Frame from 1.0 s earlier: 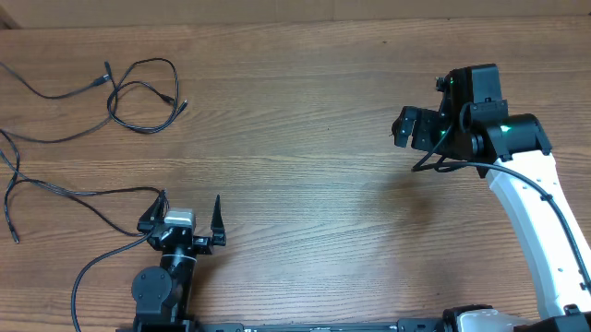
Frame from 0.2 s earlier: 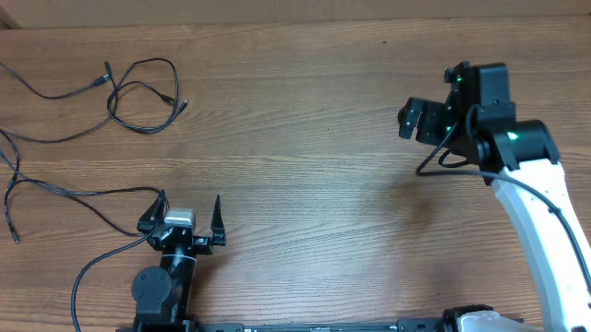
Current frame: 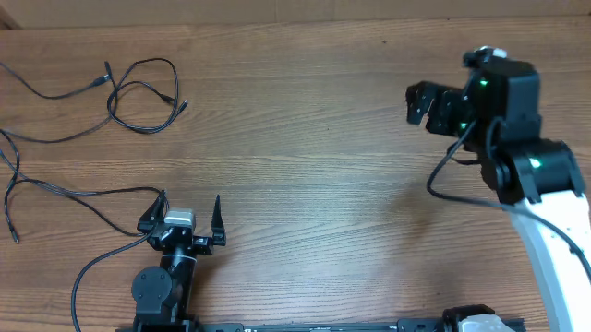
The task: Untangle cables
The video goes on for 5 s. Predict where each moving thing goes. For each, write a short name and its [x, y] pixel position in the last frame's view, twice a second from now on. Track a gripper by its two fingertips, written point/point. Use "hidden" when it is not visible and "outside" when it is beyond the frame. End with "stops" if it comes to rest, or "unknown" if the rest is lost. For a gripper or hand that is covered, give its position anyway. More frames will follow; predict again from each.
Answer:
robot's right gripper: [414, 91]/[464, 100] [428, 88]/[481, 90] [443, 136]/[496, 134] [448, 165]/[499, 167] [447, 174]/[496, 178] [442, 182]/[489, 187] stops

